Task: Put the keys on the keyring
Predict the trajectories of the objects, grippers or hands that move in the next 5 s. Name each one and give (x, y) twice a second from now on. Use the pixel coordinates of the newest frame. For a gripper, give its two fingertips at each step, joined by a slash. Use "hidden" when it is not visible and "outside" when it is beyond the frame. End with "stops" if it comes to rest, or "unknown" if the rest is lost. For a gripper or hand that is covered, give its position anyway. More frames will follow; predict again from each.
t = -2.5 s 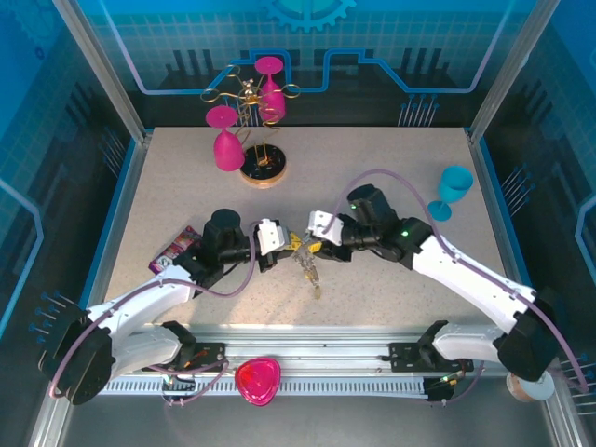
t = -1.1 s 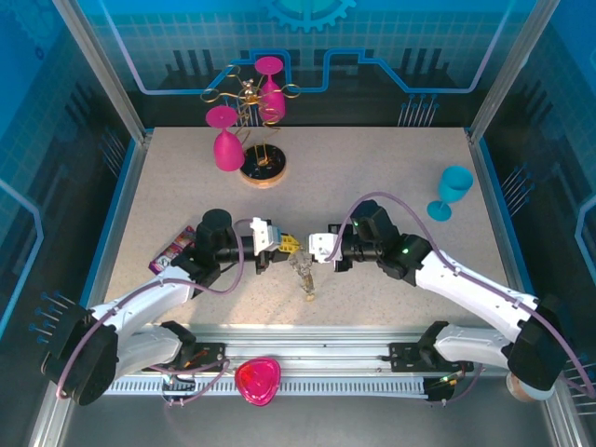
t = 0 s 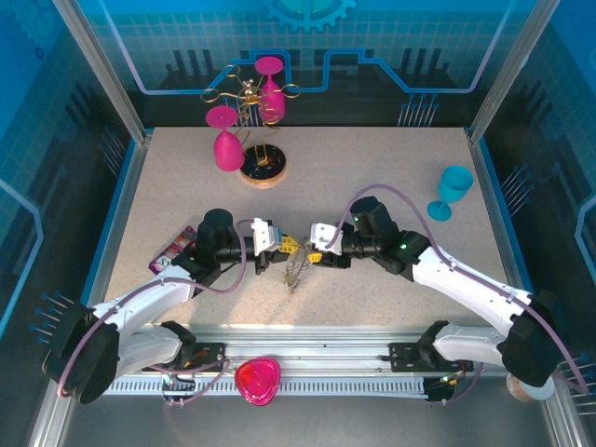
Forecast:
key with yellow tag: (292, 288) (291, 291) (290, 294) (288, 291) (287, 288) (287, 287) (288, 288) (290, 288) (301, 287) (308, 287) (302, 291)
robot's right gripper: (310, 255)/(312, 239) (310, 248)/(309, 234) (307, 256)/(306, 251) (307, 254)/(307, 254) (306, 255)/(306, 248) (302, 252)/(302, 247) (304, 252)/(304, 251) (302, 247)/(301, 246) (309, 252)/(309, 252) (311, 252)/(312, 243) (305, 249)/(305, 245)

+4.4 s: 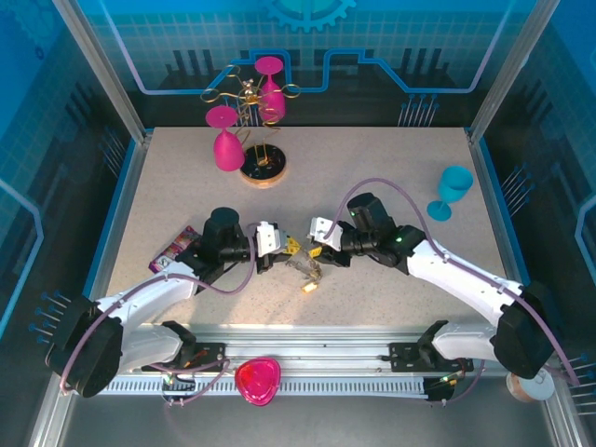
large metal keyring disc: (304, 264) (302, 264) (299, 264) (296, 264) (297, 263) (298, 262) (299, 258) (300, 256) (302, 252) (301, 249) (296, 248)
key with yellow tag: (309, 286) (303, 290) (297, 294) (288, 290) (289, 292) (293, 293) (302, 293) (302, 291) (306, 286) (302, 281) (285, 277)
robot's left gripper: (299, 248)/(299, 248) (301, 247)/(301, 247) (299, 246)/(300, 251) (298, 251)/(298, 251) (298, 251)/(298, 251) (299, 247)/(299, 247) (300, 245)/(300, 246) (299, 246)/(299, 246) (296, 246)/(297, 248) (262, 221)/(282, 253) (205, 206)/(242, 217)
robot's right gripper: (311, 253)/(313, 244) (306, 250)/(307, 244) (304, 248)/(304, 247) (302, 250)/(302, 249) (313, 253)/(314, 250) (309, 263)/(312, 249) (301, 257)/(304, 245) (306, 250)/(306, 250) (308, 248)/(308, 247) (285, 228)/(285, 228) (285, 233)/(285, 233)

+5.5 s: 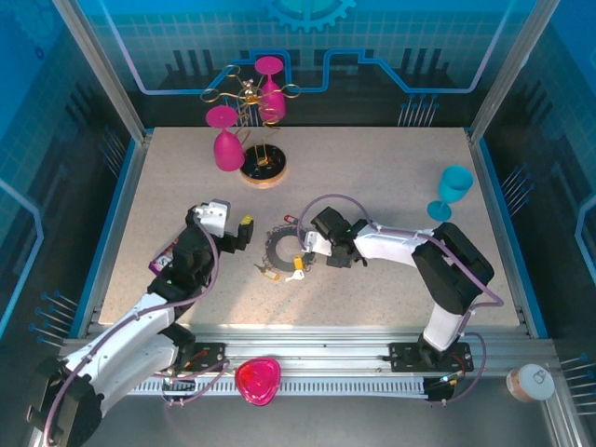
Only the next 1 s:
robot's left gripper: (210, 206)/(245, 215) (196, 207)/(231, 212) (192, 212)/(226, 213)
robot's right gripper: (338, 252)/(338, 249) (360, 242)/(370, 229) (390, 219)/(407, 214)

